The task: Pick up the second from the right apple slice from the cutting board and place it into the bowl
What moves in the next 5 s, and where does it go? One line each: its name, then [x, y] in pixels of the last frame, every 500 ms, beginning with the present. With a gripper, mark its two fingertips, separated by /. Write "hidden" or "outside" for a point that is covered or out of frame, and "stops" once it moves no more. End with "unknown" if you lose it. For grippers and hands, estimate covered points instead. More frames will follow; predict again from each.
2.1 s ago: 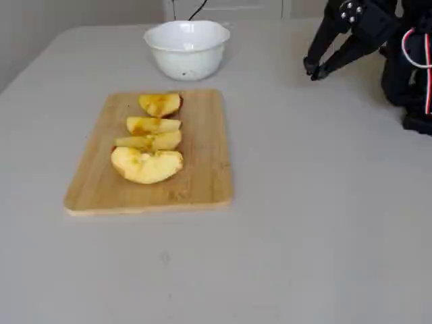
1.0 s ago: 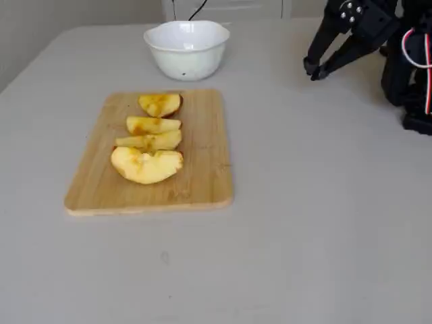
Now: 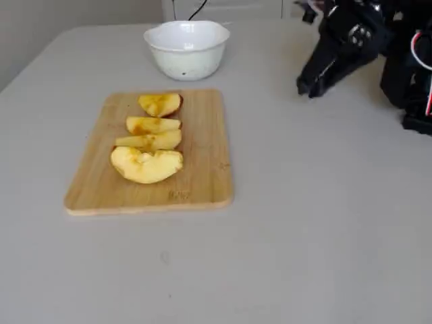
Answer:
thin apple slice: [153, 126] [153, 126] [153, 126] [153, 126] [154, 126] [151, 115] [146, 97] [152, 17] [181, 11] hidden hidden
black robot gripper: [301, 93]/[311, 97] [259, 79]/[281, 71] [174, 92]/[208, 78] [139, 111]/[177, 95] [142, 129]/[176, 114] [145, 126]/[173, 111] [137, 107]/[162, 92] [139, 21]/[164, 21] [171, 14]/[192, 17] outside outside

